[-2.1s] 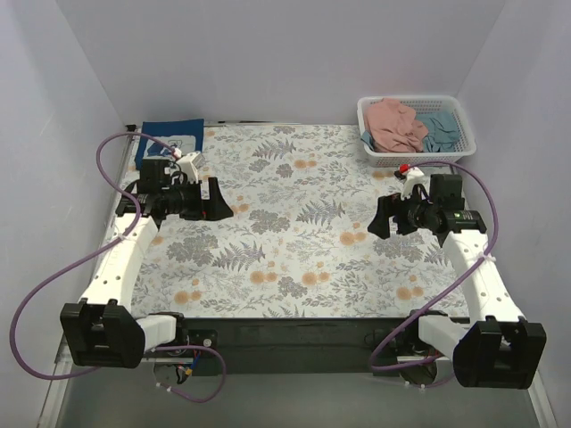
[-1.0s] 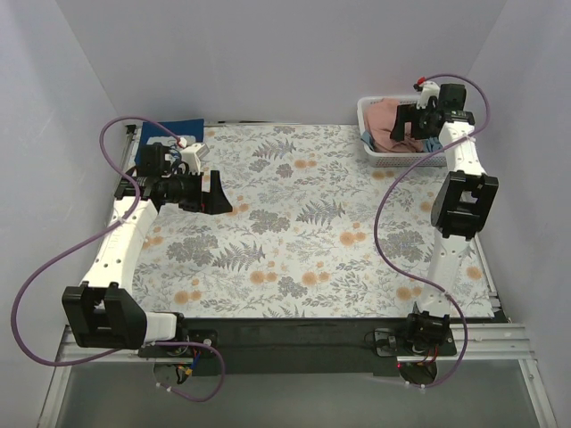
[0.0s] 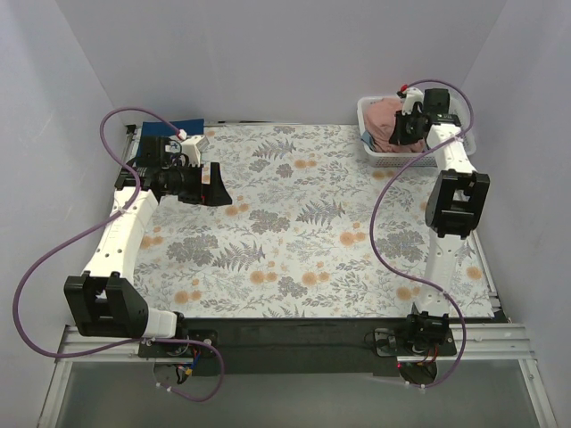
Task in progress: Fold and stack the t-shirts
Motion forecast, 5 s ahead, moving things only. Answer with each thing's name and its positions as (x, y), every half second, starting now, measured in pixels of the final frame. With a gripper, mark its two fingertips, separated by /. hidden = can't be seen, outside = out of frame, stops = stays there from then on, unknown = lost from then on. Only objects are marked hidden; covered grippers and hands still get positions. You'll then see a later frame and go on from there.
pink t-shirt: (394, 127) (393, 114) (339, 121) (311, 155) (294, 185) (277, 215) (271, 222) (272, 223) (272, 224) (273, 224) (282, 223)
robot's left gripper: (209, 198)/(232, 201) (201, 189)/(223, 185) (195, 182)/(213, 175) (203, 186)/(221, 185) (243, 243)/(261, 256) (238, 255)/(240, 256) (181, 210)/(183, 210) (204, 201)/(222, 208) (260, 234)/(273, 252) (278, 233)/(281, 249) (223, 202)/(225, 204)
robot's right gripper: (392, 140)/(392, 140) (401, 70)/(401, 70) (349, 53)/(349, 53) (314, 176)/(332, 158) (325, 213)/(341, 201) (331, 205)/(331, 205) (356, 197)/(356, 197) (356, 219)/(356, 219) (357, 218)/(357, 218) (359, 219)/(359, 219) (378, 216)/(378, 216)

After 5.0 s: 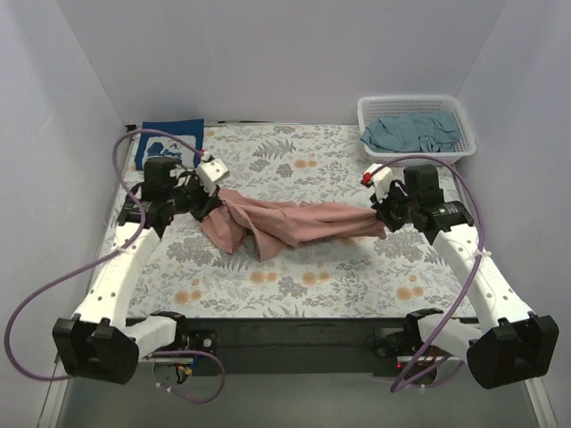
pink t-shirt: (282, 223) (273, 216) (268, 208) (270, 212) (270, 212) (270, 212) (282, 218) (265, 209) (262, 221) stops
robot's left gripper: (223, 202)/(224, 204) (206, 216)/(207, 216) (201, 179)/(205, 179) (213, 188)/(221, 192) (243, 242)/(249, 251) (244, 245)/(248, 254) (229, 242)/(230, 243) (147, 164)/(148, 164) (151, 178)/(152, 178) (158, 185)/(159, 184) (155, 185)/(157, 184)
robot's right gripper: (378, 216)/(378, 216) (368, 218)/(368, 218) (360, 195)/(360, 195) (368, 202)/(379, 194) (368, 214)/(376, 209) (368, 207)/(368, 207) (391, 195)/(391, 195) (397, 213)/(397, 213) (374, 240)/(374, 240) (345, 265)/(347, 256) (346, 262)/(346, 262)

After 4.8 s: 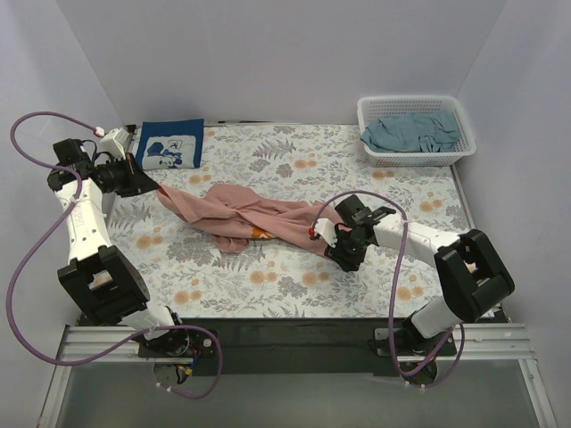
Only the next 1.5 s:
pink t-shirt: (261, 221) (257, 218) (246, 180) (239, 154)
robot's left gripper: (157, 185)/(159, 185) (148, 178)/(149, 178) (70, 107)/(73, 107) (44, 72)/(48, 72)
robot's right gripper: (344, 270)/(347, 260) (349, 237)/(349, 237) (376, 115)/(376, 115) (409, 92)/(409, 92)

